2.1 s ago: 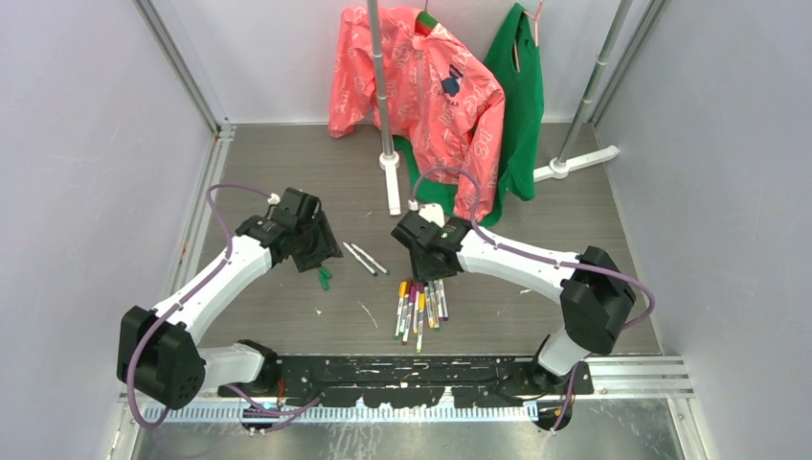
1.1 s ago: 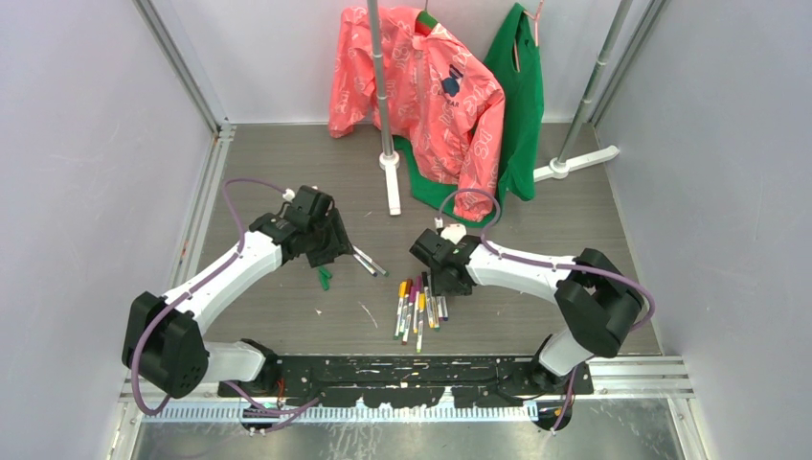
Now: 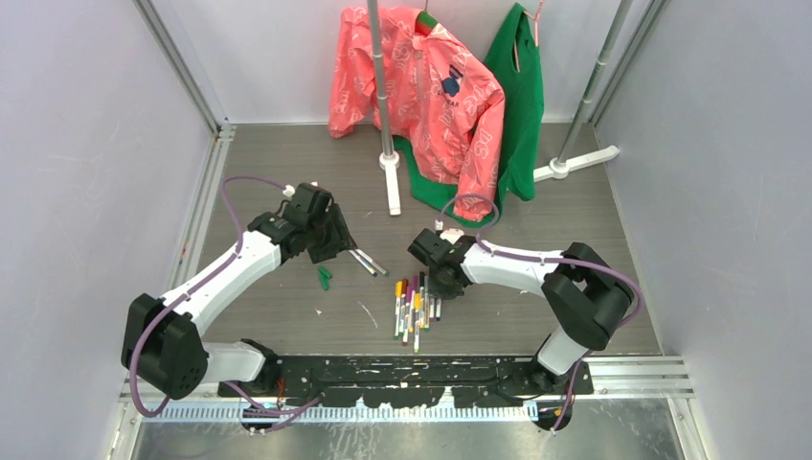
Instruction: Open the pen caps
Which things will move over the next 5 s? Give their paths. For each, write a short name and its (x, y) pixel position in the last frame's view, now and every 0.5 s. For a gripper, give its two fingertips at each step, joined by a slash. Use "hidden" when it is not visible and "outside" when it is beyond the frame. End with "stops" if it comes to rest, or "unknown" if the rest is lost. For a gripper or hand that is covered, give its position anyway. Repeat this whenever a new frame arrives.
lime green marker body: (431, 292) (428, 287) (421, 282) (406, 281) (401, 283) (401, 283) (408, 276) (418, 284) (428, 291) (395, 265) (375, 251)
lime green pen cap: hidden hidden hidden (400, 259) (395, 262) (393, 262) (395, 254) (380, 248) (349, 245) (326, 272) (315, 288)
robot's left gripper: (337, 254)/(355, 246) (357, 250)/(374, 242) (388, 250)/(402, 240) (396, 257)/(411, 249) (399, 255)/(401, 254) (398, 253)/(399, 252) (397, 244)/(399, 243) (384, 247)/(385, 245) (346, 239)/(347, 237) (314, 273)/(316, 271) (309, 291)/(313, 287)
robot's right gripper: (440, 296)/(441, 296) (444, 287)/(445, 287) (420, 288)/(421, 287) (400, 281)/(401, 281) (398, 283)/(399, 282) (394, 283)/(401, 282) (399, 282)/(401, 282) (403, 285)/(406, 284) (428, 301)/(431, 300) (388, 270)/(391, 268) (380, 261)/(383, 260)

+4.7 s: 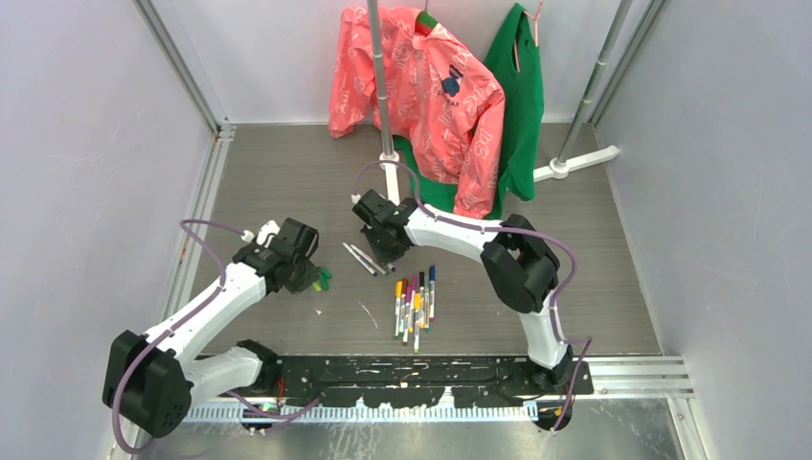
robot's left gripper: (311, 280)/(313, 279) (307, 295)/(316, 288) (304, 293)/(315, 284) (304, 280)/(316, 268) (316, 275)/(331, 266) (324, 271)/(339, 263) (322, 271)/(337, 263) (319, 272)/(334, 264) (321, 272)/(336, 265) (325, 273)/(341, 264) (334, 276)/(350, 265)
robot's right gripper: (384, 263)/(387, 261) (377, 261)/(380, 260) (375, 263)/(383, 258) (384, 251)/(397, 246) (430, 275)/(443, 273) (438, 296)/(451, 294) (432, 298)/(445, 297) (429, 299)/(441, 298) (433, 300)/(437, 300) (438, 302)/(441, 302) (419, 295)/(423, 295)

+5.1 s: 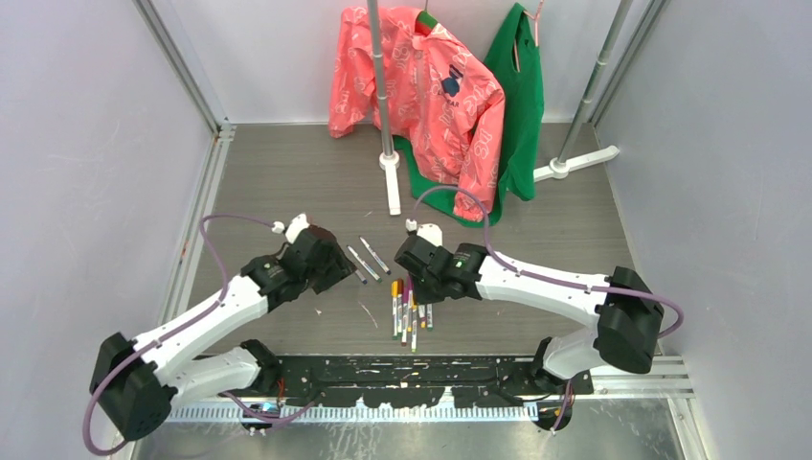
blue marker body: (420, 292) (404, 293) (391, 291) (381, 291) (379, 291) (379, 290) (380, 278) (382, 260) (384, 243) (412, 273) (381, 247)
blue pen cap: hidden (392, 274) (384, 272) (376, 272) hidden hidden hidden hidden (371, 224) (333, 215) (307, 248)
robot's left gripper: (337, 276)/(354, 266) (366, 262)/(382, 252) (377, 262)/(392, 252) (371, 268)/(385, 259) (373, 268)/(377, 266) (374, 267)/(377, 265) (370, 262)/(373, 259) (369, 247)/(371, 243) (368, 218)/(371, 214) (334, 213)/(336, 210) (305, 247)/(308, 244)
robot's right gripper: (417, 297)/(420, 296) (404, 304)/(407, 303) (391, 300)/(395, 299) (380, 296)/(383, 296) (378, 297)/(381, 296) (376, 297)/(383, 294) (374, 299)/(381, 296) (378, 279)/(380, 278) (382, 256)/(384, 255) (409, 289)/(412, 289) (383, 261)/(386, 260)

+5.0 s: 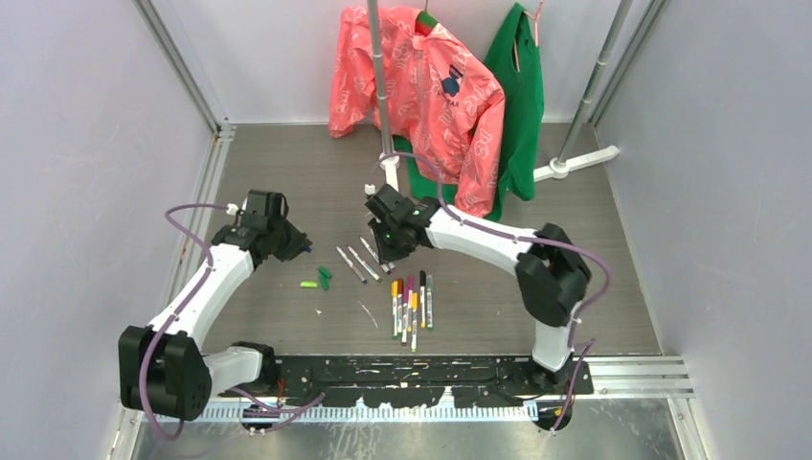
lime green marker body: (374, 255) (358, 267) (340, 277) stops
blue marker body: (381, 247) (377, 239) (379, 246) (379, 245) (362, 258) (354, 264) (358, 264) stops
blue pen cap: (307, 248) (306, 269) (308, 279) (308, 280) (307, 280) (307, 280) (307, 280) (307, 280) hidden hidden hidden
uncapped white marker: (350, 266) (345, 268) (329, 276) stops
uncapped white marker: (364, 263) (354, 269) (336, 281) stops
robot's left gripper: (305, 247)/(308, 243) (304, 269)/(307, 266) (305, 280)/(311, 275) (303, 277)/(310, 269) (298, 274)/(305, 266) (296, 275)/(303, 266) (295, 280)/(305, 268) (299, 280)/(311, 269) (300, 288)/(313, 278) (301, 281)/(315, 273) (302, 281)/(316, 272)
robot's right gripper: (383, 261)/(386, 260) (384, 253)/(387, 252) (383, 254)/(389, 252) (382, 257)/(390, 253) (368, 269)/(373, 266) (358, 281)/(366, 275) (369, 257)/(381, 249) (413, 257)/(428, 252) (421, 284)/(437, 281) (423, 290)/(438, 288) (426, 299)/(440, 298)

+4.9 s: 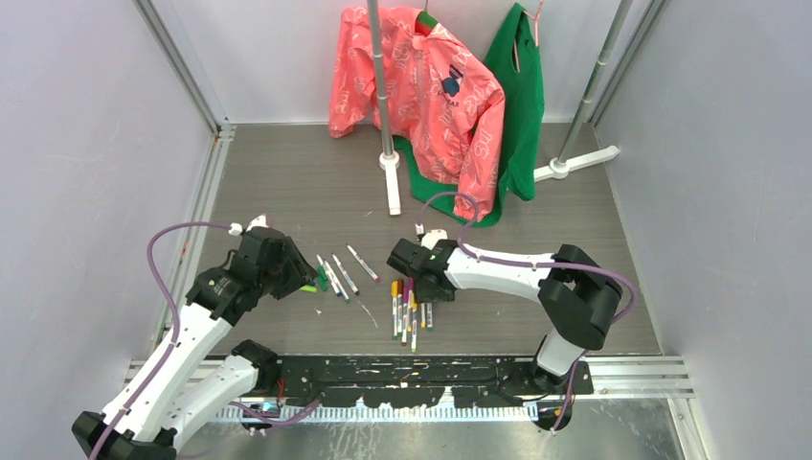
grey marker body: (429, 302) (429, 302) (432, 302) (433, 302) (433, 302) (432, 302) (430, 302) (425, 296) (406, 300) (381, 298) (355, 296)
robot's left gripper: (302, 281)/(316, 273) (302, 280)/(316, 272) (302, 280)/(317, 272) (304, 278)/(318, 271) (304, 280)/(318, 272) (304, 281)/(318, 274) (306, 280)/(321, 272) (323, 277)/(342, 266) (346, 270)/(362, 256) (350, 269)/(365, 255) (347, 277)/(361, 264)
robot's right gripper: (427, 298)/(442, 297) (423, 303)/(437, 303) (425, 308)/(438, 307) (426, 302)/(439, 302) (432, 307)/(446, 307) (432, 311)/(444, 312) (432, 313)/(432, 313) (427, 305)/(429, 304) (402, 304)/(403, 303) (370, 306)/(372, 306) (354, 304)/(356, 303)

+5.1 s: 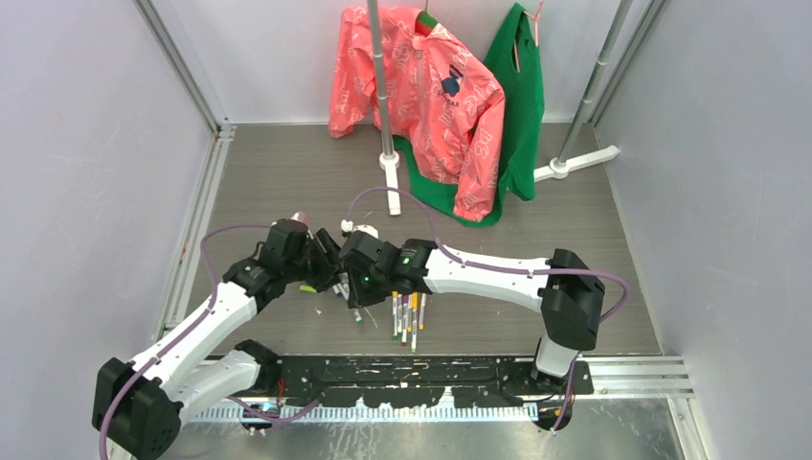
grey marker body: (350, 296) (350, 296) (350, 293) (358, 296) (372, 282) (375, 257) (372, 261) stops
grey pen cap: (343, 278) (344, 278) (343, 275) (348, 278) (343, 272) (328, 278) (316, 302) stops
robot's left gripper: (346, 276)/(359, 264) (347, 274)/(351, 271) (347, 272)/(350, 270) (351, 271)/(353, 269) (349, 263)/(352, 260) (329, 276)/(332, 274) (314, 299)/(317, 297) (309, 304)/(319, 298) (302, 298)/(318, 286) (303, 276)/(322, 263) (306, 287)/(337, 269)
robot's right gripper: (353, 304)/(354, 303) (353, 300)/(354, 300) (352, 299)/(354, 299) (365, 306)/(366, 305) (389, 312)/(391, 311) (376, 264)/(378, 264) (377, 270)/(378, 269) (372, 270)/(376, 267) (366, 261)/(374, 257) (403, 260)/(415, 256) (418, 292)/(430, 290)

